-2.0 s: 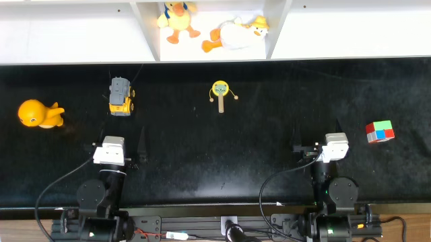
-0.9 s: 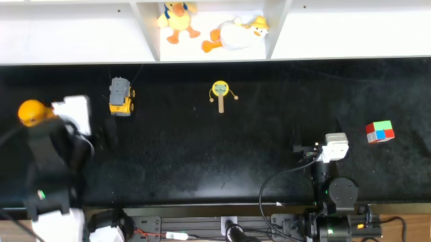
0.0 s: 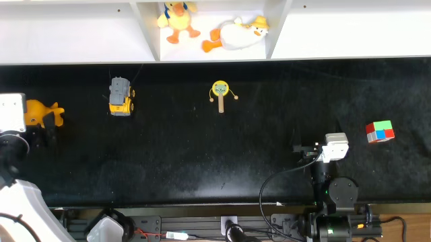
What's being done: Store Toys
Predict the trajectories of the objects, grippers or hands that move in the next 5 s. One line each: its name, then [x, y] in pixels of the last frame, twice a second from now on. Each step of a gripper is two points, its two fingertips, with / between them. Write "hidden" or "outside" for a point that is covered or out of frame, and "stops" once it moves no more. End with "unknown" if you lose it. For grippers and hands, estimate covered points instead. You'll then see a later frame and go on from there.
orange dinosaur toy: [40, 114] [40, 114] [40, 114] [47, 98] [54, 82] [38, 51] [45, 46] stops
robot's left gripper: [8, 116]/[51, 114] [12, 117]/[49, 113] [18, 117]/[47, 112] [35, 113]/[38, 112] [46, 84]/[49, 83] [28, 53]/[31, 52] [38, 45]/[41, 45] [38, 45]/[42, 44] [37, 42]/[46, 40] [30, 44]/[58, 37] [25, 48]/[60, 38]

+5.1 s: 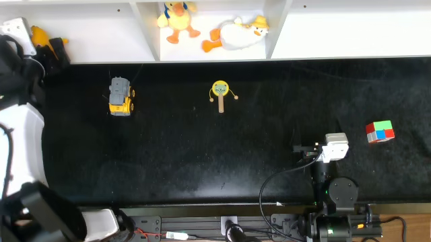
yellow and grey toy truck: [121, 97] [121, 97] [121, 97] [121, 97] [119, 94] [114, 90] [114, 55] [116, 35] stops
robot's left gripper: [24, 49]/[59, 39] [59, 96]/[94, 86] [100, 100]/[131, 94] [110, 99]/[139, 94] [114, 99]/[131, 96] [104, 94]/[123, 91] [101, 56]/[121, 54] [107, 35]/[126, 33] [104, 47]/[135, 44] [94, 102]/[130, 101] [105, 123]/[141, 127]

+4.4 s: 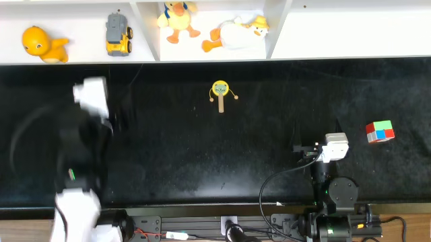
robot's left gripper: [94, 95]/[129, 93] [104, 121]/[141, 125] stops
robot's right gripper: [298, 121]/[336, 119] [298, 121]/[336, 119] [298, 121]/[336, 119] [299, 121]/[338, 119] [279, 114]/[315, 110] [224, 107]/[258, 104] [208, 108]/[240, 108] [213, 109]/[238, 110] [217, 109]/[235, 110] [222, 107]/[226, 107] [241, 116]/[245, 117]

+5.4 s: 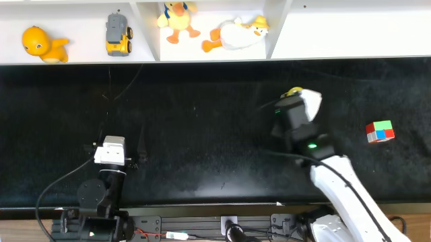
yellow rattle drum: [296, 100] [310, 67] hidden hidden [298, 24] stops
robot's right gripper: [286, 120]/[290, 121] [309, 88]/[313, 88] [300, 46]/[304, 46] [296, 48]/[303, 47] [307, 113]/[332, 112] [336, 129]/[372, 143] [343, 125]/[380, 137] [371, 149]/[408, 152] [375, 137]/[410, 137] [365, 130]/[398, 128] [364, 132]/[396, 131]

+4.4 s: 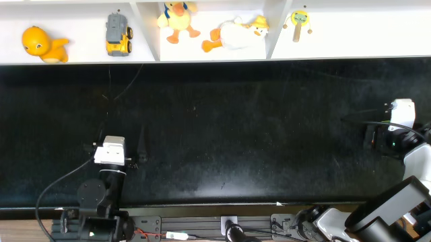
puzzle cube: [380, 132] [380, 126] [380, 121] [382, 109] [387, 71] [383, 45] [372, 41] stops
robot's right gripper: [365, 130]/[398, 128] [364, 131]/[397, 130] [372, 134]/[388, 134] [375, 109]/[393, 109] [372, 74]/[391, 74] [375, 46]/[394, 45] [362, 43]/[386, 42] [352, 72]/[388, 72] [321, 105]/[359, 107] [298, 124]/[334, 121] [305, 120]/[344, 120]

